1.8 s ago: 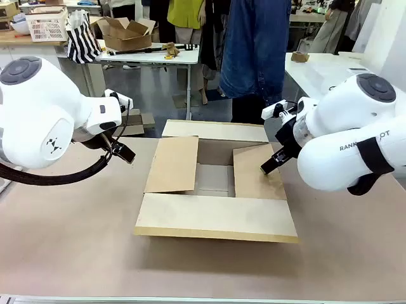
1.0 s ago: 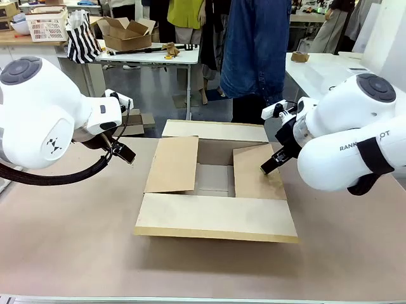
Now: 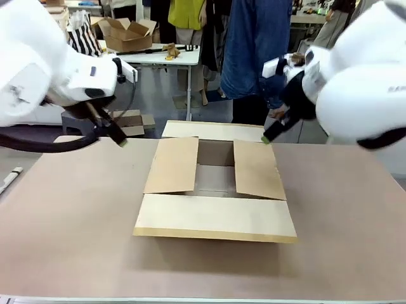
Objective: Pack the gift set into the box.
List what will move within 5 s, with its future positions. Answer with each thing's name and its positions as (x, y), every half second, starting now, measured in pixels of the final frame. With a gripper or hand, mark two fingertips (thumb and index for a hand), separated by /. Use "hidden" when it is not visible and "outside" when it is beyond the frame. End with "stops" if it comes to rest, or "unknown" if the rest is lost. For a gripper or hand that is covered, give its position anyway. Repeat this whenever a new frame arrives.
gray eye mask with black strap: hidden hidden (355, 92) (355, 92) (354, 77) (348, 66) (340, 68) (338, 72) (335, 76) stops
hand on the left: (281, 117)/(277, 120) (303, 93)/(299, 98) (347, 82)/(349, 85) (364, 82)/(368, 84) (365, 70)/(365, 73) (358, 59)/(358, 62) (350, 60)/(350, 64) (347, 64)/(346, 68) (344, 70)/(344, 74) (343, 73)/(343, 77) (343, 74)/(343, 79)
robot's left gripper: (122, 143)/(103, 122) (118, 134)/(101, 110) (93, 141)/(84, 131) (50, 84)/(58, 109) (58, 76)/(65, 106) (53, 78)/(61, 107) (142, 106)/(127, 118) (191, 149)/(164, 144) (191, 146)/(164, 141) (215, 154)/(182, 147) (211, 163)/(179, 156)
robot's right gripper: (286, 123)/(265, 138) (317, 113)/(293, 132) (343, 112)/(321, 104) (387, 104)/(383, 67) (381, 105)/(374, 68) (387, 106)/(380, 70) stops

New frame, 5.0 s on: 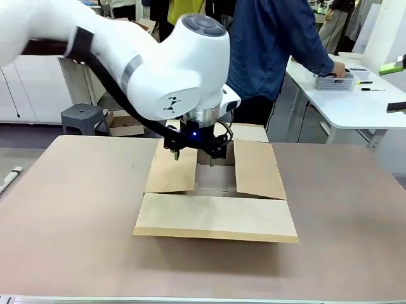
white marker with black cap: (373, 89) (373, 89) (373, 89) (373, 89) (373, 89) (375, 85) (365, 67) (347, 59) hidden hidden hidden
hand on the left: (343, 74)/(343, 79) (346, 68)/(345, 72) (356, 66)/(354, 70) (367, 75)/(368, 80) (366, 86)/(370, 90) (369, 83)/(372, 85) (365, 65)/(366, 68) (349, 57)/(349, 60) (334, 64)/(333, 67) (330, 69)/(329, 73) (330, 70)/(328, 74)
robot's left gripper: (211, 163)/(179, 156) (208, 168)/(178, 160) (197, 173)/(168, 162) (190, 172)/(163, 158) (188, 160)/(159, 147) (174, 146)/(144, 134) (166, 144)/(134, 135) (154, 137)/(122, 130) (142, 139)/(113, 135) (128, 144)/(107, 149) (126, 144)/(106, 150)

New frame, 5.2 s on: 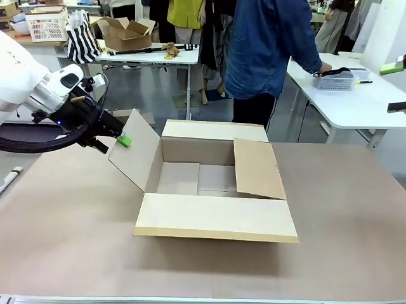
hand on the left: (329, 70)/(327, 74) (330, 67)/(329, 71) outside outside outside outside (347, 53)/(345, 58) (334, 61)/(331, 65) (331, 67)/(329, 72) outside outside
robot's right gripper: (387, 107)/(380, 71) (287, 144)/(266, 125) (263, 153)/(239, 143) (250, 149)/(222, 143) (243, 138)/(213, 145) (244, 150)/(215, 161) (264, 162)/(234, 171) (268, 160)/(238, 169) (279, 145)/(248, 155) (301, 130)/(267, 141) (311, 125)/(275, 136)

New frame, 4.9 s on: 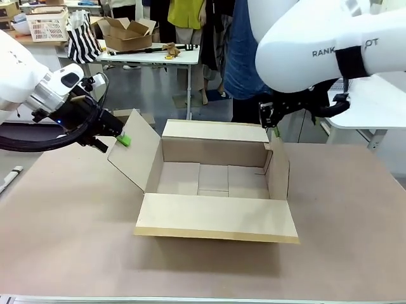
hand on the left: outside outside outside outside outside (329, 58)/(327, 63) (327, 64)/(325, 69) (327, 64)/(325, 69) (314, 71)/(312, 76) (279, 109)/(273, 113) (277, 120)/(270, 124)
robot's right gripper: (313, 123)/(278, 133) (307, 128)/(272, 139) (319, 135)/(284, 139) (327, 153)/(293, 147) (324, 156)/(292, 149) stops

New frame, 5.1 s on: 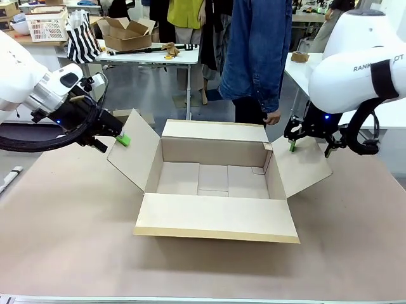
translucent plastic basket: hidden hidden hidden hidden hidden hidden hidden hidden (291, 72) (274, 77) (251, 83)
gray eye mask with black strap: hidden hidden hidden hidden hidden hidden hidden hidden (289, 66) (261, 69) (227, 74)
white digital clock: hidden hidden hidden hidden hidden hidden hidden hidden hidden (290, 74) (267, 82)
hand on the left: (278, 120)/(271, 125) (284, 122)/(280, 127) (293, 111)/(290, 116) (303, 101)/(300, 106) (313, 91)/(311, 95) outside outside outside (275, 61)/(276, 69) (246, 64)/(247, 71) (213, 65)/(210, 73)
hand on the right: outside outside outside outside outside outside (325, 49)/(330, 51) (322, 53)/(327, 55) (318, 57)/(323, 59) (304, 65)/(309, 68) (288, 73)/(294, 79)

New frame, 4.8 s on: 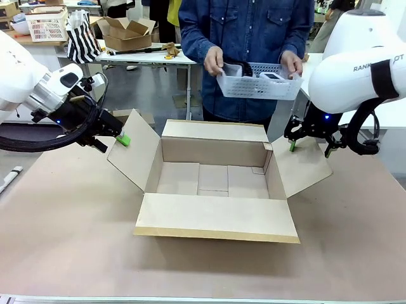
translucent plastic basket: (259, 81) (239, 87) (214, 117) (214, 138) (215, 159) (216, 176) stops
gray eye mask with black strap: (236, 73) (213, 77) (185, 105) (184, 130) (184, 155) (183, 175) stops
white marker with black cap: hidden hidden (209, 120) (209, 142) (209, 164) (209, 182) stops
yellow and black highlighter: hidden (238, 92) (216, 120) (216, 142) (217, 164) (217, 182) stops
white digital clock: (273, 79) (259, 86) (239, 117) (239, 139) (239, 162) (239, 179) stops
hand on the left: (222, 66)/(221, 73) (199, 65)/(193, 73) (168, 91)/(159, 96) (172, 114)/(159, 124) (175, 138)/(159, 151) (179, 153)/(161, 169) (183, 133)/(170, 148) (187, 123)/(179, 134) (192, 127)/(187, 134) outside outside
hand on the right: (292, 71)/(298, 75) (282, 77)/(289, 85) (263, 107)/(271, 114) (262, 128)/(270, 134) (261, 149)/(270, 155) (259, 162)/(268, 168) (251, 143)/(260, 154) (252, 133)/(260, 144) (262, 134)/(268, 140) (264, 133)/(269, 138) (278, 133)/(282, 136)

